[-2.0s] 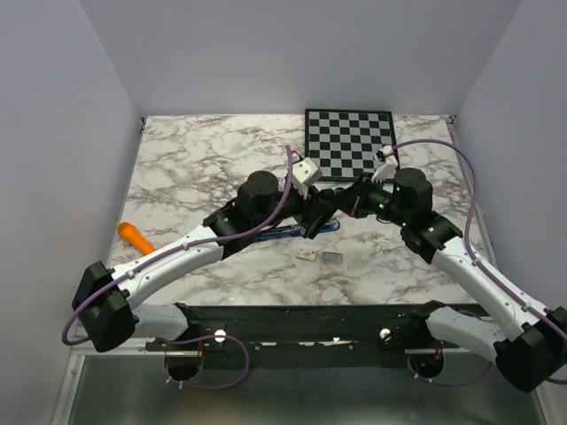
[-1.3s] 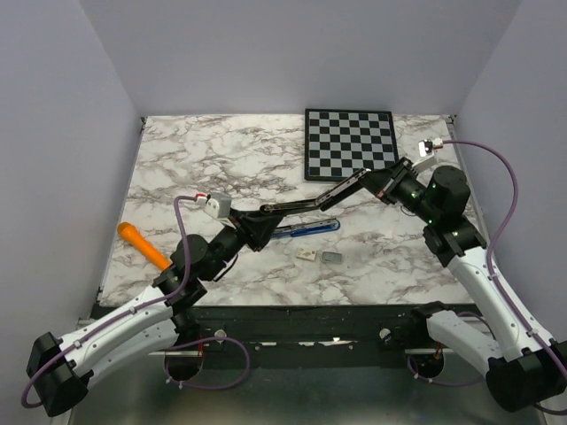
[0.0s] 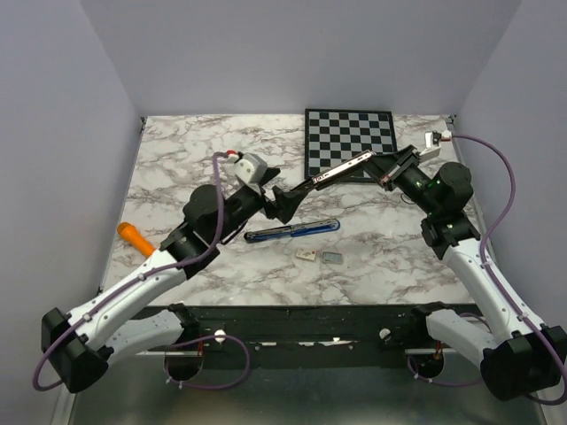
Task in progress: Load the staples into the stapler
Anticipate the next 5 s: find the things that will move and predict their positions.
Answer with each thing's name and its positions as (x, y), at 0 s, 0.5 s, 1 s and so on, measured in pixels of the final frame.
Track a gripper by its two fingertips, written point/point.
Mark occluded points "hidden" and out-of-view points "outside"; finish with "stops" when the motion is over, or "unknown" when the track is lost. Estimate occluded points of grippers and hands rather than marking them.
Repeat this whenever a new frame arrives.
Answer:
black stapler: (323, 179) (319, 183) (315, 187) (293, 186) (282, 199) (287, 207) (291, 209) stops
robot's left gripper: (280, 169)/(306, 189) (314, 170)/(328, 191) (320, 182)/(325, 191) (291, 177)/(296, 185) (285, 194)/(288, 201) (300, 207)/(302, 214) (291, 181)/(302, 204) (223, 160)/(254, 168) (191, 188)/(223, 191) stops
robot's right gripper: (357, 157)/(357, 157) (354, 165)/(354, 165) (353, 167)/(353, 167) (352, 172)/(361, 180) (360, 186)/(379, 190) (356, 194)/(377, 195) (353, 191)/(376, 188) (318, 218)/(336, 203) (304, 231)/(316, 214) (302, 226)/(311, 209) (293, 214)/(301, 198)

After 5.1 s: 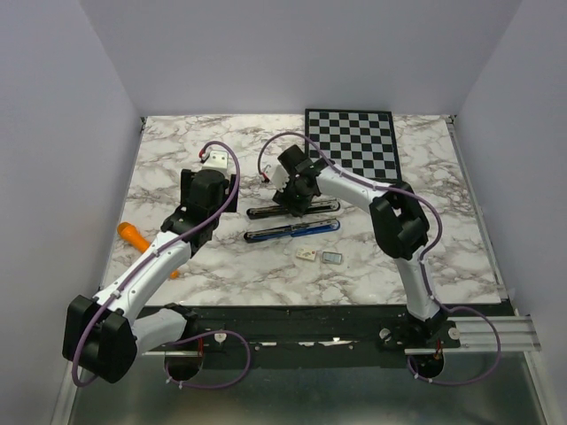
black stapler: (293, 210) (322, 206) (362, 218) (368, 221) stops
blue stapler: (292, 230) (292, 232) (292, 232) (292, 232) (292, 232) (292, 232) (299, 232) (326, 231) (347, 231) stops
robot's right gripper: (295, 215)/(301, 202) (321, 209)/(324, 206) (361, 219)/(365, 217) (362, 222)/(381, 215) (329, 226)/(346, 213) (294, 231)/(303, 217) (298, 229)/(301, 226) (339, 220)/(342, 219) (347, 229)/(352, 228) (333, 234)/(352, 231) (323, 254)/(345, 250)

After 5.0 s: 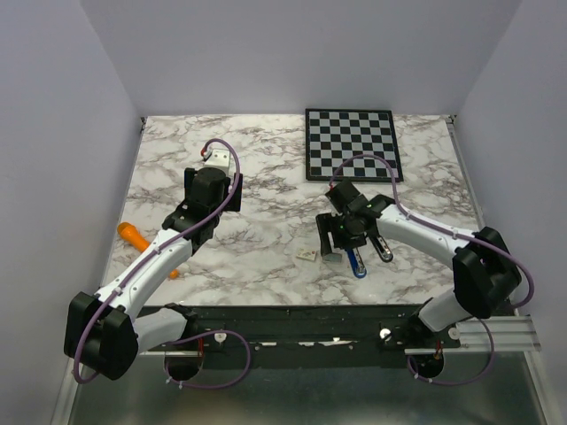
grey tray of staples: (331, 258) (327, 258) (323, 258) (322, 259) hidden hidden (319, 259) stops
robot's right gripper: (323, 253)/(344, 249) (322, 267)/(343, 261) (307, 260)/(324, 249) (309, 258)/(327, 244) (314, 276)/(332, 264) (303, 280)/(319, 268) (307, 260)/(320, 252) (312, 259)/(318, 256) (312, 261)/(317, 258) stops

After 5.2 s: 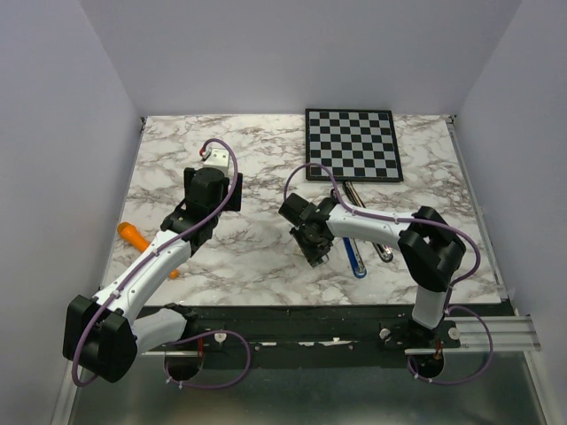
robot's right gripper: (310, 261)/(316, 258) (311, 261)/(316, 259) (312, 262)/(315, 260) (313, 258)/(314, 257) (331, 240)/(333, 240) (355, 248)/(357, 248) stops

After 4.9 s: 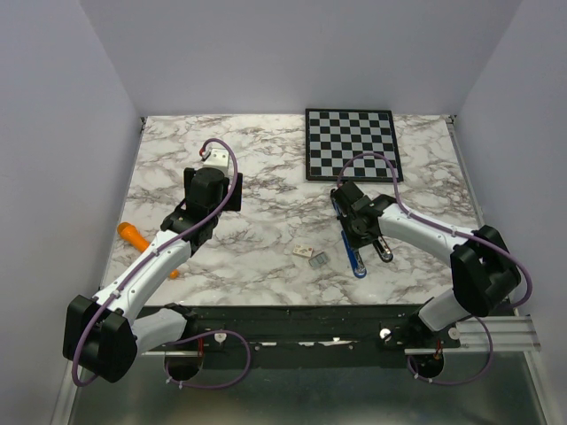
robot's left gripper: (201, 188)/(233, 191) (201, 188)/(233, 191) (201, 188)/(233, 191) (201, 188)/(233, 191) (201, 188)/(233, 191) (202, 188)/(233, 191) (202, 188)/(233, 191) (202, 188)/(233, 191) (202, 188)/(233, 191) (201, 187)/(233, 190) (213, 189)/(243, 193)
robot's right gripper: (355, 246)/(357, 246) (355, 247)/(357, 246) (353, 247)/(358, 246) (352, 243)/(369, 240) (352, 240)/(370, 238) (352, 240)/(370, 239) (354, 239)/(373, 239) (355, 247)/(374, 248) (358, 259)/(377, 260) (359, 260)/(379, 261) (345, 238)/(367, 237)

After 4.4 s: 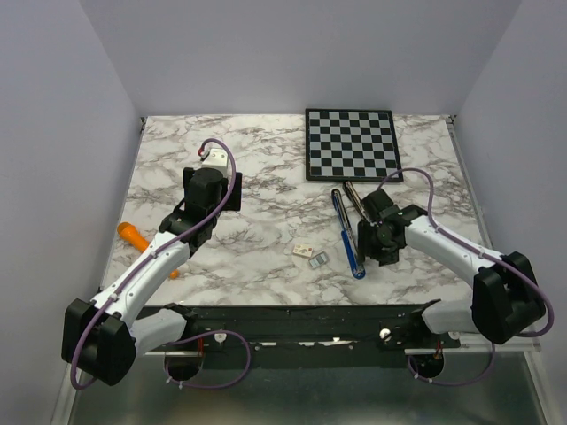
blue stapler: (348, 234) (348, 234) (348, 232) (347, 228) (342, 222) (333, 217) (325, 212) (321, 211) (318, 213) (311, 215) (298, 212)
robot's left gripper: (201, 187)/(233, 190) (209, 188)/(240, 192) (240, 203)/(266, 208) (256, 202)/(279, 204) (270, 189)/(291, 192) (272, 187)/(290, 181) (281, 184)/(294, 174) (289, 178)/(293, 173) (285, 180)/(288, 176) (275, 183)/(281, 180) (260, 179)/(268, 177)
robot's right gripper: (360, 262)/(379, 263) (346, 238)/(369, 237) (343, 232)/(355, 230) (349, 232)/(349, 232) (341, 217)/(341, 217) (330, 207)/(330, 207) (324, 208)/(324, 208) (323, 208)/(323, 208) (320, 213)/(320, 213) (308, 215)/(318, 203) (329, 207)/(349, 204)

